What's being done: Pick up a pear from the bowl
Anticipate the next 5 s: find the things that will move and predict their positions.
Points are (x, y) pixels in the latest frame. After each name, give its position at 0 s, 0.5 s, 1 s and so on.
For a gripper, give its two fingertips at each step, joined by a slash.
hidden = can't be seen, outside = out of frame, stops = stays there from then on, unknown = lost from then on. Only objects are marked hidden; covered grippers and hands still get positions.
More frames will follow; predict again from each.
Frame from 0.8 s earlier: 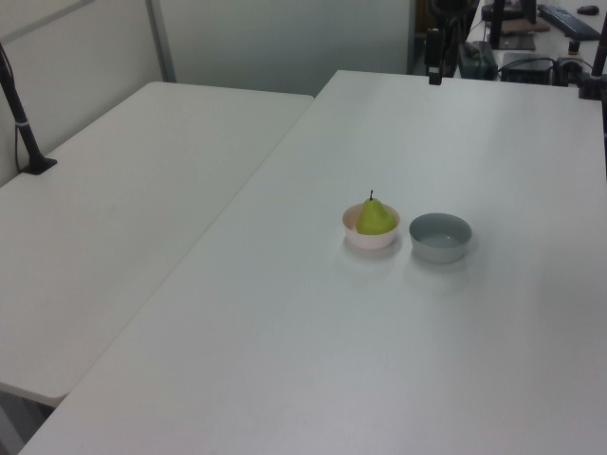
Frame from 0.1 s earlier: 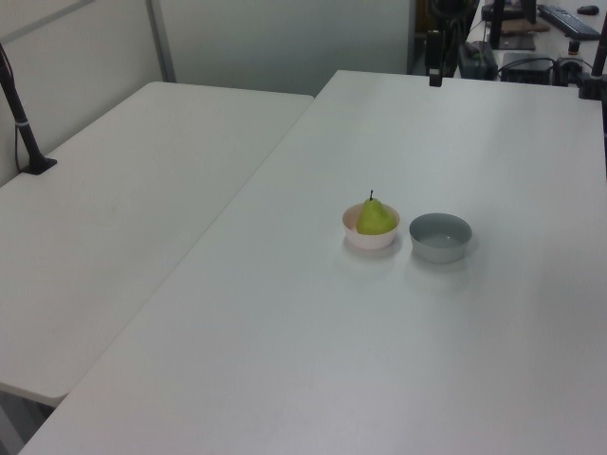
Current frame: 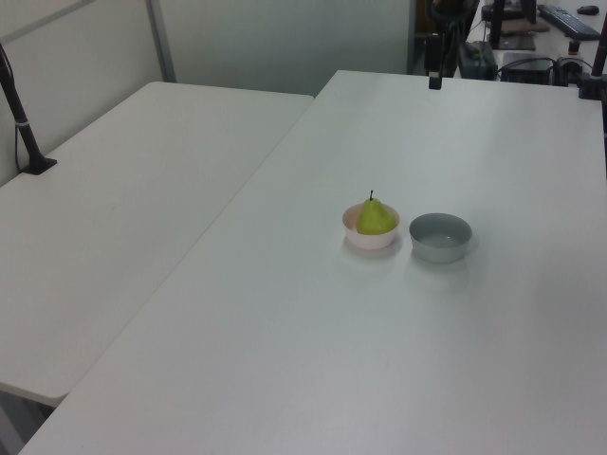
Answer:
green pear: (376, 220) (376, 220) (376, 220) (376, 220) (375, 220) (374, 218) (375, 196) (384, 161) (398, 142) (393, 152) (388, 166)
gripper: (450, 70)/(436, 89) (431, 104)/(423, 125) (401, 161)/(399, 184) (382, 201)/(381, 224) (375, 210)/(373, 231) (374, 212)/(373, 230) (373, 186)/(369, 204) (389, 150)/(379, 166) (403, 129)/(396, 143) (397, 146)/(391, 160) (390, 157)/(385, 172)

